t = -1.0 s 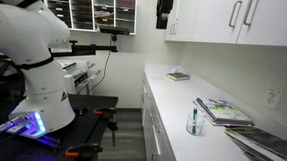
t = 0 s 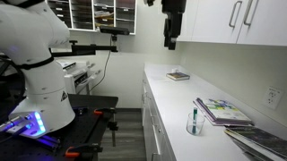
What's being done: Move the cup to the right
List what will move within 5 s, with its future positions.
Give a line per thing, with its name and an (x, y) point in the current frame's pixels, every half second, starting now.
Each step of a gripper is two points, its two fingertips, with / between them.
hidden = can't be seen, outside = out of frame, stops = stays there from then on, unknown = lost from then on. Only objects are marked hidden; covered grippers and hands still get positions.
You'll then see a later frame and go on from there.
clear glass cup: (195, 124) (195, 124) (195, 124) (195, 124) (196, 124) (197, 123) (199, 122) (200, 122) (202, 121) (205, 123) (209, 132)
green marker: (195, 121) (195, 121) (195, 121) (195, 121) hidden hidden (200, 119) (200, 118) (202, 118) (206, 120) (209, 129)
gripper: (173, 50)/(167, 47) (182, 94)/(178, 85) (191, 111)/(190, 102) (192, 112)/(191, 103) (190, 128)/(190, 118) (198, 130)/(197, 119) (205, 124)/(203, 114) (204, 127)/(202, 118) (204, 127)/(203, 124) (206, 127)/(205, 127) (211, 136)/(211, 135)

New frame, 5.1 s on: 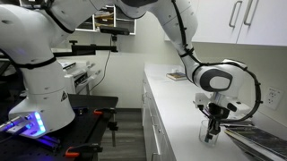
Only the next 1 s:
clear glass cup: (209, 133) (204, 145) (202, 145)
green marker: (209, 130) (205, 141) (202, 142)
gripper: (210, 138)/(210, 137) (203, 150)/(204, 149) (197, 148)/(199, 143)

